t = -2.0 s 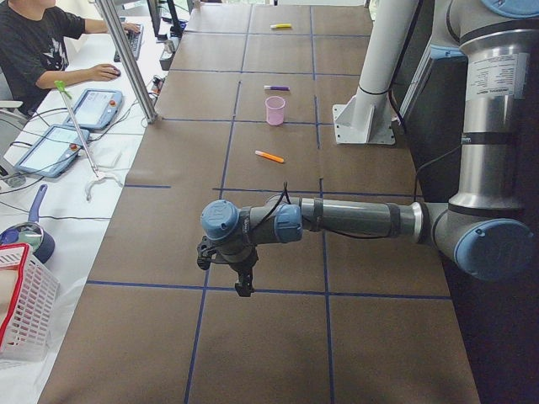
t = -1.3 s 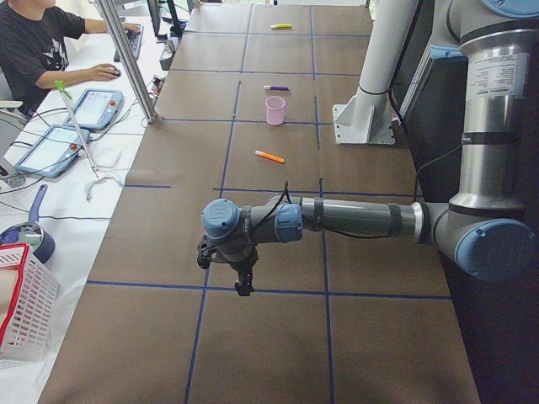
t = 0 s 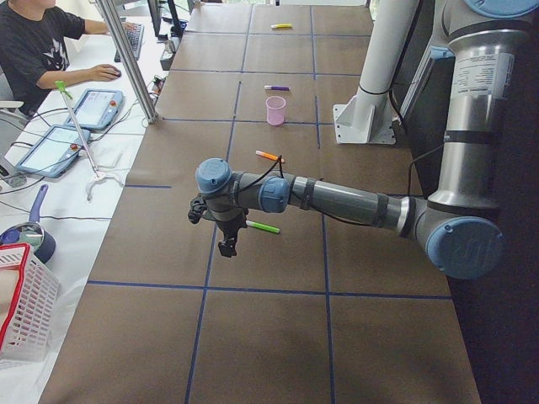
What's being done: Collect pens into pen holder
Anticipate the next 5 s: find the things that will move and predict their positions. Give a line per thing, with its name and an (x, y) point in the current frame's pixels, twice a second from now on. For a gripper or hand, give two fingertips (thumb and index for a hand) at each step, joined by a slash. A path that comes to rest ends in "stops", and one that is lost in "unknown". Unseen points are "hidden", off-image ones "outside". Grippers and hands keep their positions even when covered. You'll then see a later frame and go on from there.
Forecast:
hand on the right: (125, 30)/(136, 29) (119, 36)/(127, 36) (112, 41)/(118, 44) (115, 40)/(121, 43) (123, 36)/(131, 38) (129, 33)/(139, 34) stops
robot's left gripper: (234, 255)/(244, 230) (229, 220)/(240, 199) (229, 212)/(242, 193) (229, 216)/(242, 198) (230, 221)/(243, 203) (234, 226)/(247, 209) (238, 229)/(249, 211) (243, 235)/(253, 217) (247, 235)/(257, 217) (246, 232)/(256, 214) (246, 230)/(256, 213)
robot's right gripper: (278, 8)/(277, 1) (278, 13)/(277, 6) (276, 25)/(275, 18) (277, 29)/(276, 22) stops

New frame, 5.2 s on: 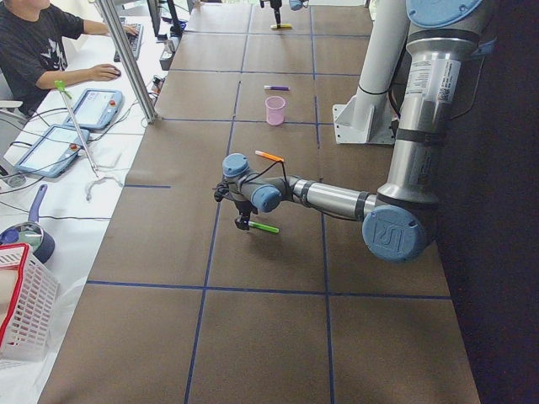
green pen: (262, 226) (262, 226) (262, 226) (259, 214) (248, 176) (238, 138) (242, 114) (258, 100) (269, 90) (269, 96) (271, 101)
hand on the right: (128, 33)/(137, 35) (128, 33)/(137, 35) (128, 33)/(137, 35) (125, 32)/(134, 33) (115, 29)/(124, 30) (105, 26)/(114, 26) (93, 35)/(101, 34) (79, 50)/(86, 49) (69, 62)/(75, 61) stops
robot's left gripper: (247, 230)/(256, 214) (249, 230)/(255, 217) (251, 225)/(253, 222) (250, 219)/(252, 216) (236, 192)/(238, 188) (221, 138)/(223, 135) (233, 102)/(234, 99) (247, 86)/(249, 83) (259, 81)/(261, 78) (258, 89)/(260, 86) (259, 96)/(261, 93)

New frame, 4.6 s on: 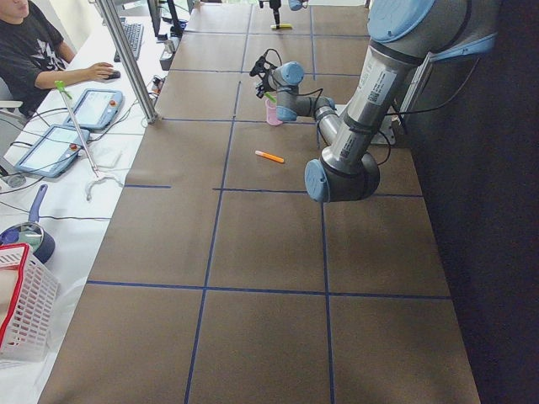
green pen: (269, 97) (271, 101) (273, 105) (274, 108) hidden hidden hidden hidden hidden hidden hidden
yellow pen: (281, 26) (281, 26) (281, 26) (281, 26) (281, 26) (281, 26) (281, 26) (274, 23) (266, 20) (264, 28) (263, 38)
robot's left gripper: (258, 90)/(259, 87) (259, 96)/(261, 93) (261, 97)/(263, 93) (259, 99)/(269, 83) (253, 98)/(263, 82) (246, 105)/(255, 89) (243, 112)/(251, 96) (245, 130)/(252, 113) (249, 146)/(257, 131) (247, 159)/(258, 145) (250, 162)/(262, 149)
robot's right gripper: (279, 31)/(277, 24) (279, 31)/(277, 24) (279, 31)/(277, 24) (279, 31)/(277, 24) (278, 31)/(277, 25) (278, 31)/(277, 27) (278, 30)/(278, 29) (272, 29)/(272, 28) (261, 23)/(260, 22) (253, 25)/(252, 24) (252, 33)/(252, 31)

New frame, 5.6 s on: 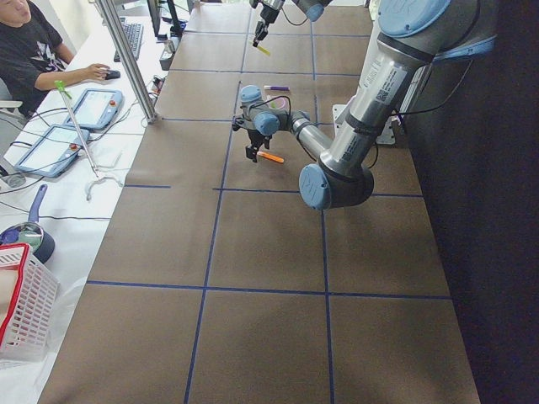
yellow pen: (262, 49) (265, 61) (267, 72) (268, 78) (268, 84) (271, 92) (275, 99) (275, 103) (275, 108) stops
hand on the right: (69, 62)/(75, 61) (69, 63)/(74, 61) (66, 61)/(71, 59) (57, 53)/(59, 50) (49, 45)/(48, 41) (40, 28)/(36, 23) (33, 11)/(26, 5) (32, 11)/(25, 5) (34, 12)/(28, 6) (43, 30)/(40, 27) (52, 50)/(53, 50)
robot's right gripper: (254, 48)/(254, 47) (256, 61)/(256, 60) (260, 70)/(259, 69) (260, 75)/(259, 73) (259, 80)/(259, 79) (262, 88)/(261, 86) (266, 95)/(266, 94) (267, 98)/(266, 94) (268, 98)/(265, 90) (262, 83)/(259, 75) (255, 68)/(252, 61)

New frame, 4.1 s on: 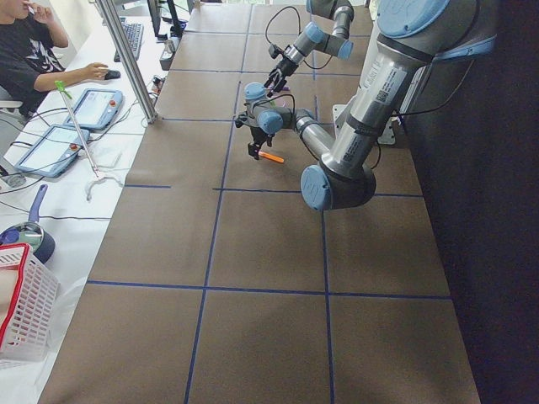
orange pen: (269, 157) (269, 157) (269, 157) (266, 152) (258, 133) (250, 115) (243, 99) (243, 92) (247, 90) (258, 90) (267, 91)
hand on the right: (35, 13)/(29, 6) (44, 32)/(42, 29) (53, 52)/(55, 53) (59, 65)/(64, 68) (60, 63)/(65, 66) (60, 62)/(65, 63) (61, 62)/(65, 63) (56, 53)/(59, 52) (40, 12)/(38, 3) (35, 7)/(32, 2) (31, 4)/(28, 1)
robot's left gripper: (258, 160)/(269, 148) (258, 161)/(269, 149) (262, 159)/(266, 154) (261, 156)/(263, 153) (246, 139)/(248, 136) (237, 113)/(239, 110) (233, 96)/(235, 93) (231, 90)/(233, 86) (234, 88)/(236, 84) (244, 83)/(245, 80) (256, 87)/(257, 83)
robot's right gripper: (267, 98)/(265, 89) (261, 81)/(258, 73) (254, 67)/(252, 60) (251, 58)/(248, 50) (258, 65)/(256, 56) (264, 79)/(263, 69) (267, 84)/(267, 73) (267, 88)/(267, 77) (266, 92)/(267, 82) stops

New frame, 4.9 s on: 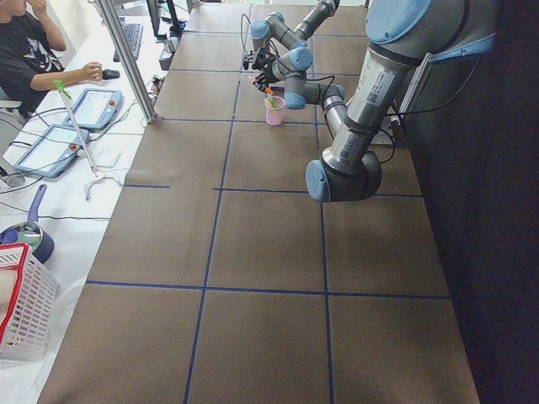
orange pen: (266, 89) (269, 96) (272, 102) (275, 108) (276, 110) (277, 112) (278, 114) hidden hidden hidden hidden
hand on the right: (30, 4)/(28, 1) (32, 5)/(29, 1) (33, 5)/(30, 1) (36, 6)/(34, 2) (43, 9)/(44, 4) (49, 13)/(53, 7) (50, 14)/(55, 8) (36, 9)/(32, 6) (31, 7)/(27, 3) (36, 15)/(31, 10) (43, 27)/(39, 23)
robot's left gripper: (254, 85)/(256, 81) (259, 93)/(260, 90) (265, 101)/(266, 98) (269, 101)/(270, 98) (269, 101)/(270, 97) (266, 105)/(273, 90) (259, 106)/(266, 90) (245, 115)/(252, 99) (237, 118)/(243, 101) (235, 118)/(242, 102) (222, 128)/(230, 112)

